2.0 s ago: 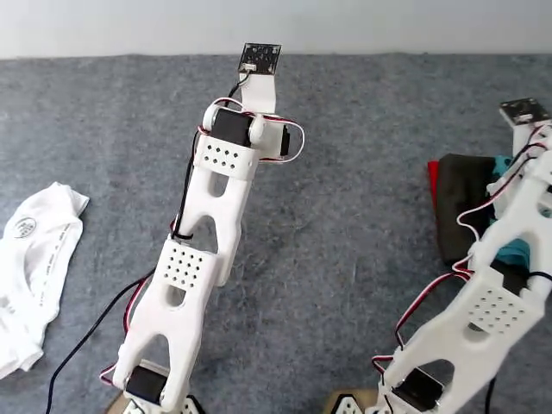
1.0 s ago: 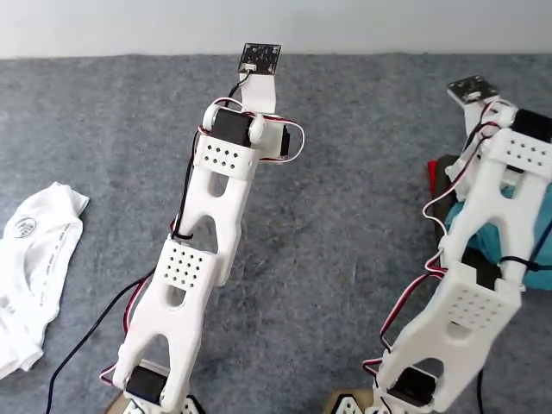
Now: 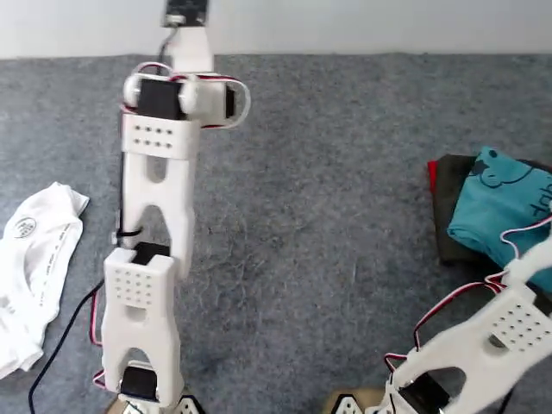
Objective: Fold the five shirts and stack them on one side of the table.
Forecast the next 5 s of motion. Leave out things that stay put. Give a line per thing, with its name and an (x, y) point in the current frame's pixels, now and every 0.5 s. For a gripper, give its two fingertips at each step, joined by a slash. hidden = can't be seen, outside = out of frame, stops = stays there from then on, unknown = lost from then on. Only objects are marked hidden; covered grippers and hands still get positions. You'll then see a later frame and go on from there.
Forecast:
white printed T-shirt: (31, 274) (31, 274) (31, 274) (31, 274) (31, 274) (31, 271) (79, 239) (243, 195) (228, 207) (219, 213) (227, 220)
left gripper: (186, 122)/(193, 122) (80, 145)/(88, 143) (12, 254)/(24, 242) (0, 327)/(27, 314) (7, 343)/(31, 332) (10, 336)/(16, 331) (45, 260)/(51, 257) (180, 180)/(187, 183) (125, 198)/(133, 199) (70, 218)/(88, 212) (38, 230)/(64, 218)
right gripper: outside outside (477, 142)/(503, 134) (380, 142)/(402, 129) (317, 158)/(337, 142) (317, 158)/(337, 142) (317, 160)/(337, 144) (309, 172)/(329, 157) (272, 195)/(290, 177) (249, 218)/(263, 202) (273, 229)/(281, 220)

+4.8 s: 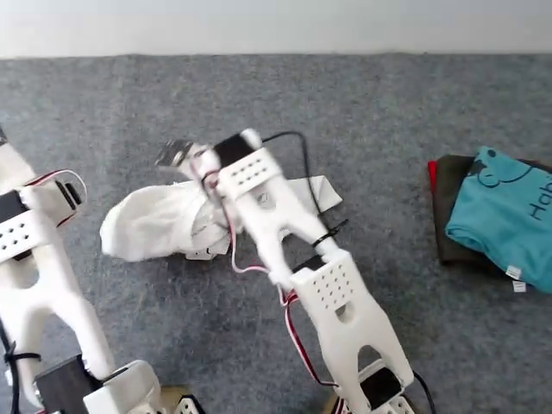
white printed T-shirt: (216, 216) (243, 226) (260, 226) (278, 227) (292, 226) (293, 224) (294, 220) (296, 214) stops
left gripper: (38, 230)/(64, 219) (39, 229)/(64, 217) (71, 235)/(96, 228) (103, 241)/(129, 238) (127, 246)/(153, 246) (117, 247)/(144, 245) (146, 243)/(172, 245) (186, 233)/(208, 245) (200, 235)/(221, 254) (205, 248)/(228, 270) (210, 261)/(235, 286)
right gripper: (241, 231)/(251, 220) (319, 226)/(325, 220) (316, 225)/(327, 215) (314, 225)/(328, 210) (312, 228)/(329, 211) (313, 248)/(324, 238) (337, 221)/(352, 212) (346, 192)/(364, 185) (342, 187)/(358, 182) (345, 183)/(358, 180) (348, 180)/(357, 178)

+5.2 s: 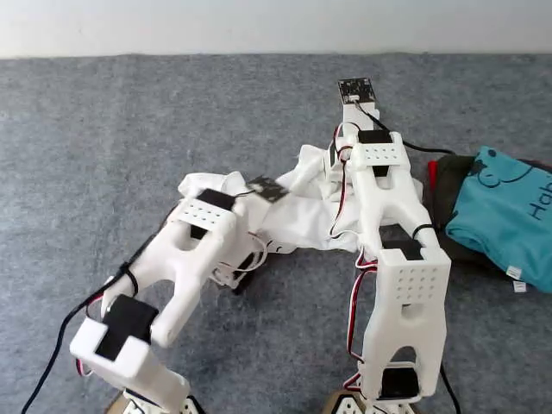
white printed T-shirt: (298, 210) (298, 210) (298, 210) (298, 209) (298, 204) (278, 192) (263, 193) (260, 206) (262, 211) (261, 218) (260, 219)
left gripper: (212, 266)/(238, 292) (204, 266)/(234, 288) (203, 255)/(229, 274) (200, 255)/(224, 270) (190, 224)/(202, 231) (128, 158)/(135, 159) (83, 144)/(91, 142) (73, 180)/(81, 177) (69, 185)/(77, 182) (69, 185)/(77, 181) (72, 191)/(80, 188)
right gripper: (349, 179)/(357, 177) (349, 179)/(357, 177) (349, 179)/(357, 177) (353, 178)/(361, 176) (370, 176)/(378, 175) (368, 145)/(377, 143) (350, 160)/(362, 155) (331, 219)/(348, 208) (340, 198)/(360, 183) (327, 236)/(346, 218) (292, 287)/(306, 271)

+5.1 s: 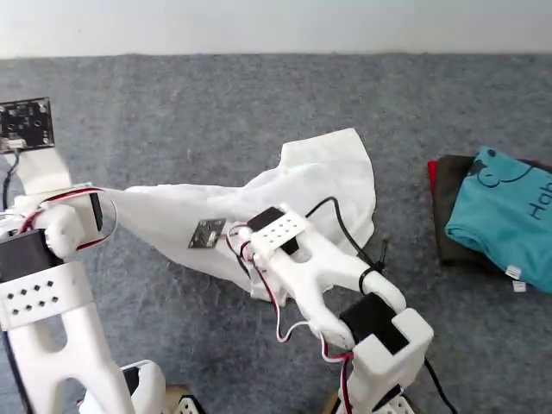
white printed T-shirt: (260, 219) (253, 216) (211, 231) (207, 224) (206, 222) (207, 224) (208, 226) (221, 260) (219, 268) stops
left gripper: (72, 193)/(80, 190) (73, 194)/(81, 191) (31, 204)/(41, 199) (66, 158)/(74, 155) (83, 144)/(90, 142) (87, 152)/(94, 149) (91, 159)/(98, 156) (69, 182)/(76, 178) (82, 172)/(90, 170) (93, 170)/(100, 168) (93, 172)/(100, 169)
right gripper: (285, 297)/(298, 282) (280, 251)/(286, 245) (273, 217)/(280, 211) (283, 182)/(290, 176) (290, 185)/(297, 178) (296, 213)/(302, 207) (301, 242)/(308, 236) (345, 301)/(352, 295) (375, 295)/(391, 282) (302, 279)/(316, 262) (282, 248)/(297, 232)

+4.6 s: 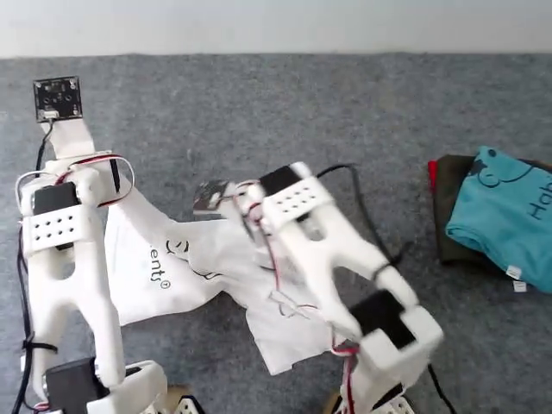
white printed T-shirt: (218, 267) (219, 266) (220, 265) (221, 262) (221, 262) (221, 262) (221, 260) (223, 254) (223, 256) (224, 258) (225, 260)
left gripper: (94, 171)/(102, 168) (92, 172)/(100, 170) (92, 174)/(99, 172) (92, 176)/(100, 173) (93, 177)/(101, 174) (94, 179)/(102, 177) (94, 179)/(102, 177) (95, 182)/(103, 179) (96, 184)/(104, 182) stops
right gripper: (282, 276)/(296, 259) (283, 241)/(297, 225) (293, 208)/(309, 194) (317, 179)/(336, 168) (305, 217)/(323, 201) (286, 260)/(300, 246) (276, 217)/(291, 205) (260, 152)/(278, 141) (283, 195)/(299, 183) (306, 239)/(320, 226) (326, 244)/(342, 230)

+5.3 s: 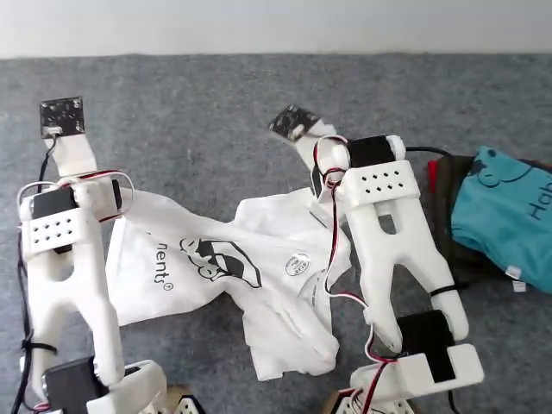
white printed T-shirt: (226, 262) (226, 262) (226, 262) (226, 262) (226, 262) (226, 262) (227, 258) (228, 255) (219, 208) (247, 170) (248, 219)
left gripper: (97, 189)/(105, 186) (98, 189)/(106, 186) (98, 189)/(106, 186) (98, 189)/(106, 186) (98, 189)/(106, 186) (97, 189)/(105, 186) (97, 189)/(105, 187) (97, 190)/(105, 187) (51, 132)/(60, 128) (8, 148)/(10, 147) (0, 266)/(0, 264)
right gripper: (337, 232)/(356, 216) (325, 221)/(344, 208) (312, 209)/(332, 199) (302, 199)/(322, 192) (304, 196)/(317, 191) (305, 191)/(314, 186) (305, 174)/(314, 170) (305, 157)/(313, 153) (330, 67)/(339, 63) (426, 9)/(441, 8) (442, 0)/(459, 0)

